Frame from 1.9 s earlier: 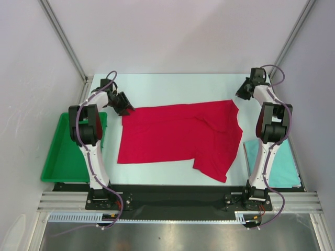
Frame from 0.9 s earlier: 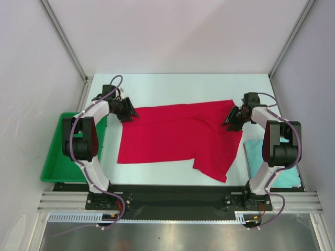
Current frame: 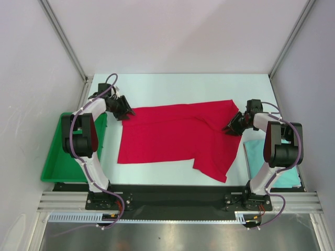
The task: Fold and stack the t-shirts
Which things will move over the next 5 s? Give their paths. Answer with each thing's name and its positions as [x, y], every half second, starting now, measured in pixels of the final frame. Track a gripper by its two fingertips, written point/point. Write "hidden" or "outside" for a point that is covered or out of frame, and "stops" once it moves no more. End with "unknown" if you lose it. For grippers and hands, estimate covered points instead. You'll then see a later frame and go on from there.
robot's left gripper: [130, 118]/[135, 115] [128, 119]/[133, 115] [127, 121]/[132, 117] [125, 121]/[131, 117] [124, 123]/[130, 119] stops
robot's right gripper: [223, 129]/[226, 132] [225, 130]/[225, 130] [226, 125]/[226, 125] [226, 133]/[226, 133] [227, 133]/[227, 133] [214, 120]/[220, 121] [198, 126]/[200, 127] [201, 120]/[204, 120] [201, 115]/[206, 116] [204, 116]/[208, 116] [206, 118]/[206, 118]

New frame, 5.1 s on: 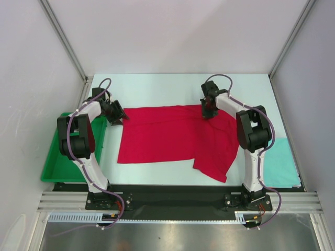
robot's left gripper: [123, 123]/[129, 119] [122, 123]/[128, 119] [122, 123]/[128, 119] [126, 121]/[132, 116] [128, 121]/[133, 116] [129, 120]/[134, 115] [130, 120]/[135, 114] [131, 116]/[136, 110] [127, 118]/[134, 113] [134, 127]/[141, 122] [134, 123]/[141, 118]
robot's right gripper: [206, 119]/[206, 119] [201, 127]/[201, 127] [194, 124]/[201, 126] [228, 94]/[237, 99] [225, 101]/[235, 105] [226, 103]/[231, 105] [236, 104]/[236, 104] [236, 96]/[237, 97] [239, 101]/[244, 104] [227, 121]/[230, 123] [225, 121]/[228, 123]

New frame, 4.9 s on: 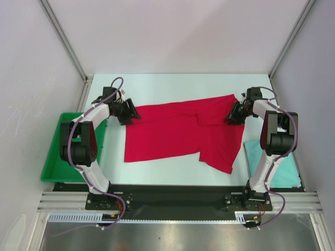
robot's left gripper: [134, 123]/[141, 118] [134, 124]/[142, 119] [134, 123]/[142, 119] [134, 123]/[141, 119] [134, 123]/[141, 119] [133, 123]/[140, 119] [132, 123]/[140, 118] [125, 114]/[135, 107] [123, 114]/[132, 108] [125, 112]/[131, 108] [129, 109]/[129, 109]
robot's right gripper: [225, 121]/[228, 123] [225, 120]/[229, 123] [225, 121]/[228, 122] [227, 122]/[227, 122] [227, 125]/[227, 125] [228, 125]/[228, 125] [228, 130]/[228, 130] [233, 92]/[243, 98] [231, 94]/[240, 100] [230, 96]/[237, 100] [232, 98]/[234, 99]

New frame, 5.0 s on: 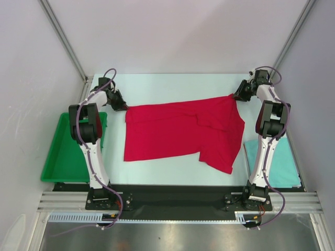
red t-shirt: [187, 132] [186, 126] [185, 121] [185, 121] [185, 121] [185, 121] [185, 121] [185, 121] [185, 121] [185, 121] [186, 127]
robot's left gripper: [129, 109]/[129, 109] [127, 103]/[127, 103] [117, 104]/[126, 98] [129, 122]/[139, 118] [124, 151]/[132, 144] [121, 152]/[125, 147] [124, 147]/[126, 144] [126, 146]/[126, 146] [128, 146]/[128, 146] [126, 147]/[126, 147] [123, 153]/[123, 153]
robot's right gripper: [232, 98]/[234, 99] [235, 95]/[235, 95] [233, 87]/[240, 92] [236, 107]/[247, 114] [218, 140]/[229, 144] [216, 142]/[226, 147] [218, 144]/[228, 149] [226, 149]/[231, 153] [223, 153]/[229, 158] [226, 156]/[226, 156] [229, 164]/[229, 164]

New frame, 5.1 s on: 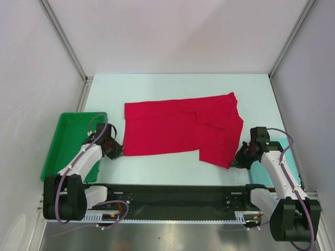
red t-shirt: [186, 129] [185, 124] [184, 119] [184, 116] stops
robot's left gripper: [122, 154]/[122, 154] [122, 145]/[122, 145] [124, 130]/[124, 130] [122, 125]/[122, 125] [125, 123]/[125, 123] [125, 121]/[125, 121] [125, 121]/[125, 121] [124, 122]/[124, 122] [124, 122]/[124, 122] [116, 122]/[124, 116] [133, 115]/[141, 111]
robot's right gripper: [230, 165]/[230, 165] [229, 134]/[229, 134] [223, 103]/[223, 103] [220, 96]/[220, 96] [220, 92]/[220, 92] [223, 93]/[223, 93] [225, 94]/[225, 94] [226, 94]/[226, 94] [226, 96]/[226, 96] [223, 97]/[223, 97] [224, 91]/[226, 94]

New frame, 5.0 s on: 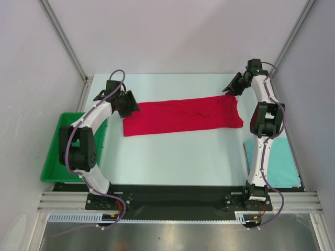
robot's left gripper: [132, 114]/[141, 110] [136, 126]/[144, 122] [134, 128]/[143, 124] [133, 126]/[142, 123] [138, 126]/[147, 123] [156, 125]/[163, 122] [184, 124]/[189, 120] [204, 114]/[208, 110] [199, 118]/[204, 114] [202, 117]/[206, 113] [204, 115]/[206, 112]
robot's right gripper: [224, 92]/[226, 94] [227, 107]/[232, 110] [234, 122]/[237, 124] [223, 103]/[231, 109] [209, 103]/[216, 110] [216, 98]/[221, 102] [221, 91]/[226, 96] [220, 93]/[225, 98] [219, 93]/[224, 97] stops

